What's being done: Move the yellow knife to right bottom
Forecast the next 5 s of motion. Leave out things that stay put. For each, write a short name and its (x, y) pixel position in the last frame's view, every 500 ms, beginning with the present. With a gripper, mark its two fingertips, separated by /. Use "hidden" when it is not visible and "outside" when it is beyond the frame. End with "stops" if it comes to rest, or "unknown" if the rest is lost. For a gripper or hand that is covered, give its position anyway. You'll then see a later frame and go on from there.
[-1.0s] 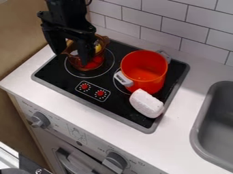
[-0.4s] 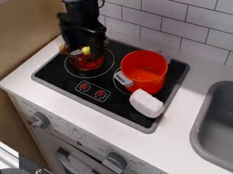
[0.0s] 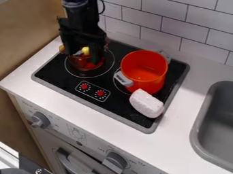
yellow-handled toy knife: (87, 50) (87, 50) (87, 50) (87, 50) (87, 50) (87, 50) (88, 52) (89, 53) (87, 46) (84, 38) (85, 51)
black robot gripper: (71, 54)/(96, 64) (74, 54)/(98, 64) (80, 44)/(105, 55) (83, 30)/(104, 43) (76, 33)/(94, 46) (81, 45)/(95, 57) (82, 49)/(94, 59) (83, 53)/(92, 61) (79, 47)/(89, 56) (74, 39)/(85, 49) (76, 53)/(88, 62)

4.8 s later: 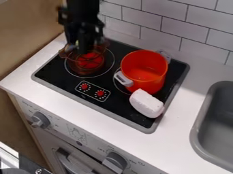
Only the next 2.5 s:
yellow-handled toy knife: (81, 43) (91, 64) (96, 86) (95, 103) stops
black robot gripper: (72, 44)/(83, 54) (83, 67)/(95, 75) (87, 85)/(103, 94) (83, 91)/(104, 102) (82, 77)/(107, 89) (80, 65)/(109, 78)

